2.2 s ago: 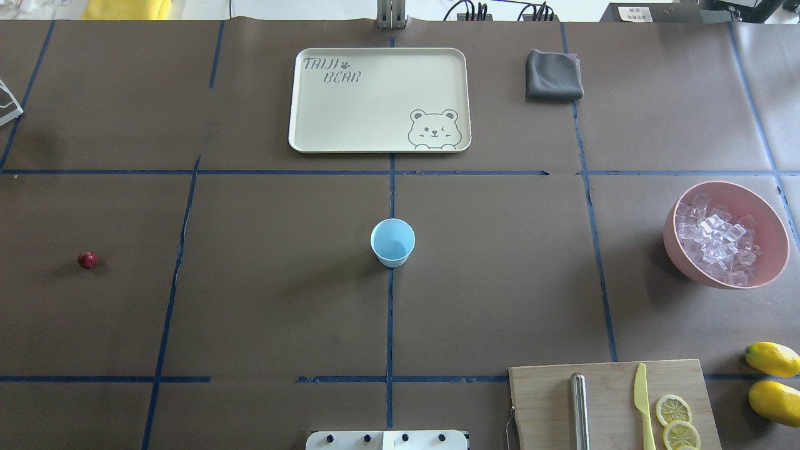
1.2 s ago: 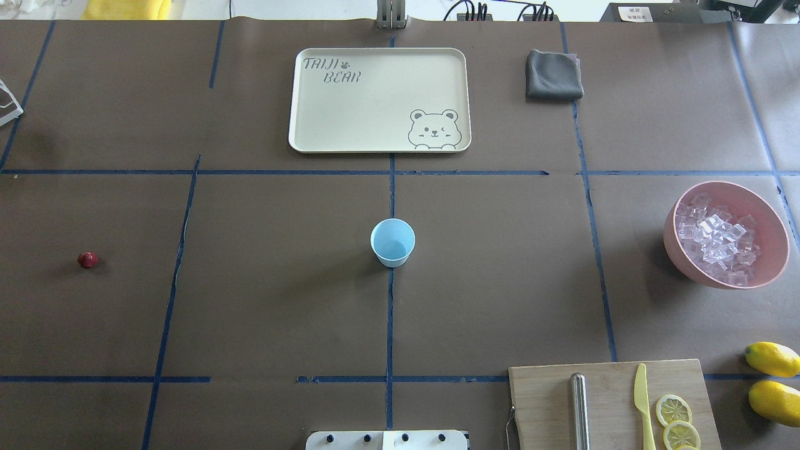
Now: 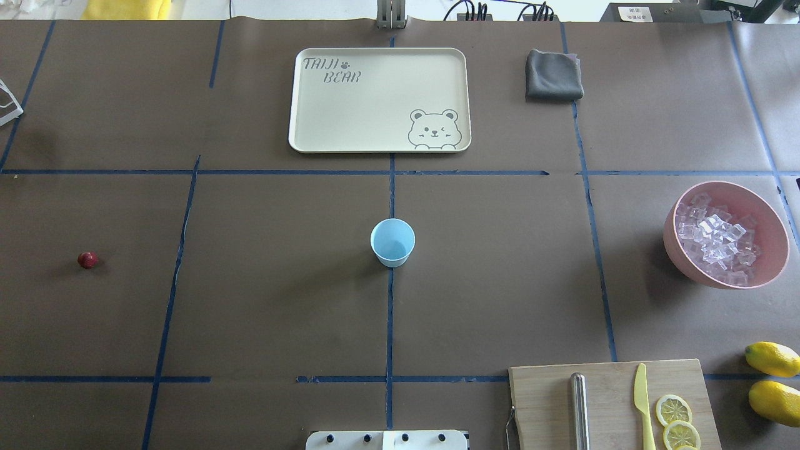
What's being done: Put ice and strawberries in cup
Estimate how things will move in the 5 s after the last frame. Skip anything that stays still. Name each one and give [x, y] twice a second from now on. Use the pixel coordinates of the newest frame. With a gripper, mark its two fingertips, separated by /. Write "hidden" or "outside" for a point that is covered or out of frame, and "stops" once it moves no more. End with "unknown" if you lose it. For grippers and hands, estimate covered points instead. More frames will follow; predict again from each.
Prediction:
clear ice cube: [720, 255] [720, 255] [720, 255] [720, 255] [720, 255] [720, 255] [720, 255] [720, 255] [719, 254] [709, 219] [642, 182]
robot's right gripper: [797, 187]/outside [722, 209]/[767, 207] [713, 233]/[759, 228] [710, 248]/[757, 242] [707, 253]/[745, 247] [706, 253]/[743, 247] [708, 252]/[744, 245] [715, 253]/[730, 251] [715, 247]/[729, 244] [704, 204]/[718, 201] [604, 167]/[618, 164]

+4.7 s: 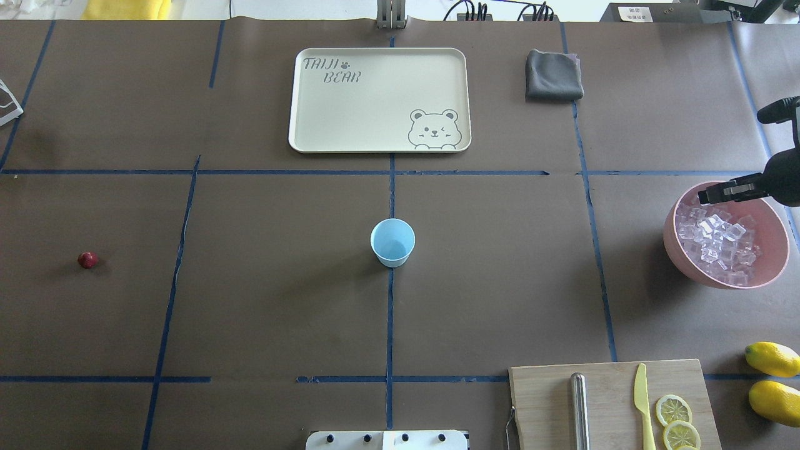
clear ice cube: [704, 202] [606, 171] [434, 195] hidden [394, 246] stops
robot's right gripper: [679, 185]/[693, 183] [549, 168]/[564, 166] [413, 199]/[429, 198] [375, 233]/[390, 232] [379, 239]/[394, 238] [367, 231]/[411, 228] [424, 180]/[477, 173] [484, 166]/[536, 153] [519, 168]/[570, 154] [645, 181]/[688, 157] [725, 218]/[762, 189]

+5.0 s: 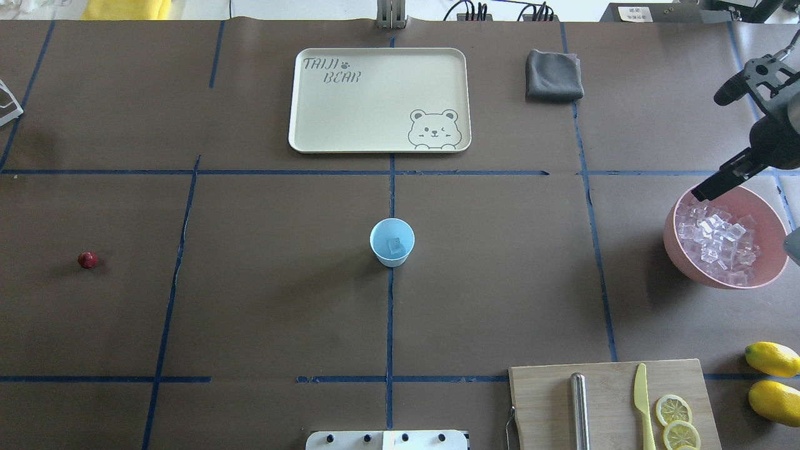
clear ice cube: [726, 239] [726, 239] [726, 239] [726, 239] [726, 239] [726, 236] [738, 222] [701, 175] [587, 179] [459, 193] hidden
robot's right gripper: [722, 215]/[759, 187] [728, 226]/[761, 199] [722, 236]/[754, 209] [719, 244]/[751, 218] [718, 242]/[743, 223] [723, 236]/[732, 229] [744, 212]/[753, 206] [713, 171]/[724, 167] [566, 171]/[578, 170] [426, 197]/[440, 197] [391, 232]/[405, 232]

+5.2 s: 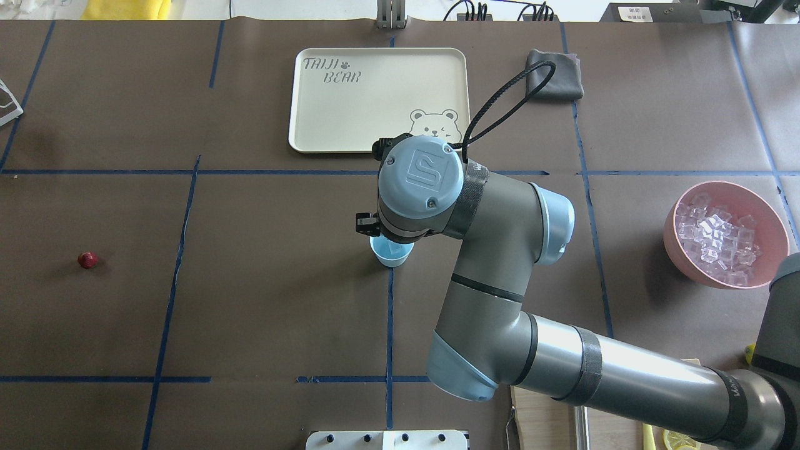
robot's right gripper: [389, 235]/[403, 235] [387, 236]/[400, 236] [371, 234]/[417, 234] [378, 224]/[429, 224] [462, 201]/[513, 192] [592, 200]/[639, 180] [697, 214]/[734, 188] [715, 221]/[749, 197] [706, 226]/[741, 205] [695, 229]/[729, 208] [694, 232]/[728, 211]

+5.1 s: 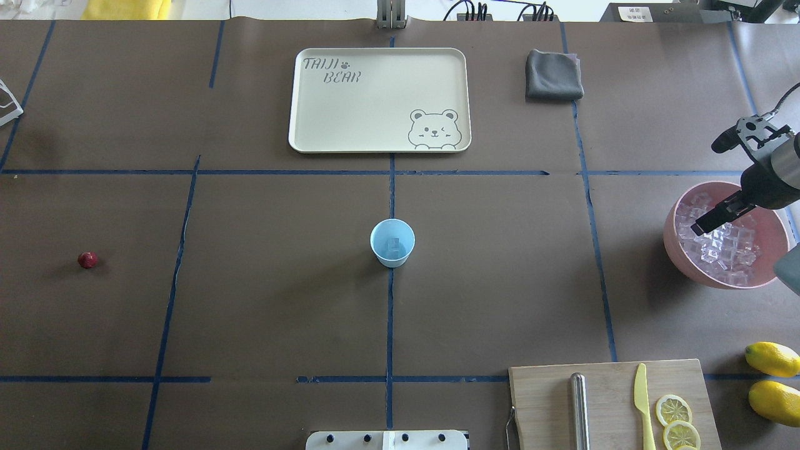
clear ice cube: [702, 230] [702, 230] [709, 216] [716, 200] [694, 165] [586, 163] [477, 197] hidden hidden hidden [385, 248]
robot's right gripper: [694, 232]/[728, 211] [696, 231]/[720, 217] [701, 228]/[711, 222] [712, 205]/[723, 199] [692, 162]/[704, 157] [581, 159]/[594, 155] [464, 193]/[478, 192] [400, 223]/[415, 223] [382, 237]/[396, 237] [381, 238]/[398, 237] [364, 235]/[413, 233]

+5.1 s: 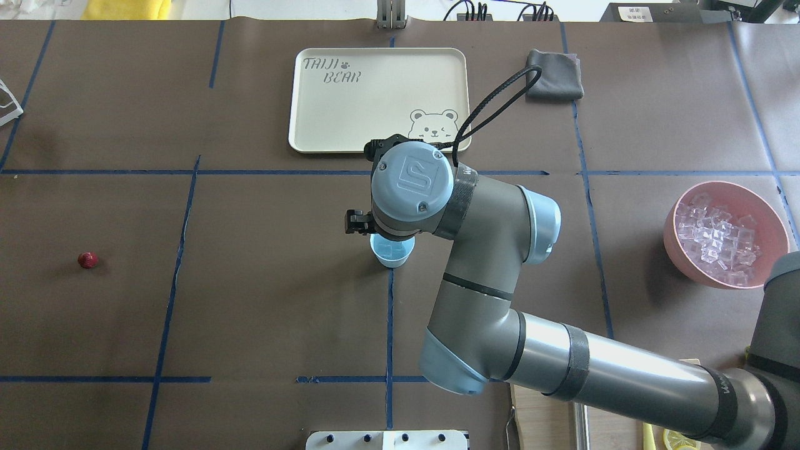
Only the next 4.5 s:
robot's left gripper: outside outside outside outside outside outside [10, 185]/[61, 193] [66, 216]/[116, 221] [66, 235]/[114, 241] [66, 246]/[110, 252]
robot's right gripper: [366, 231]/[416, 229] [417, 173]/[469, 170] [579, 113]/[630, 99] [770, 124]/outside outside outside stops

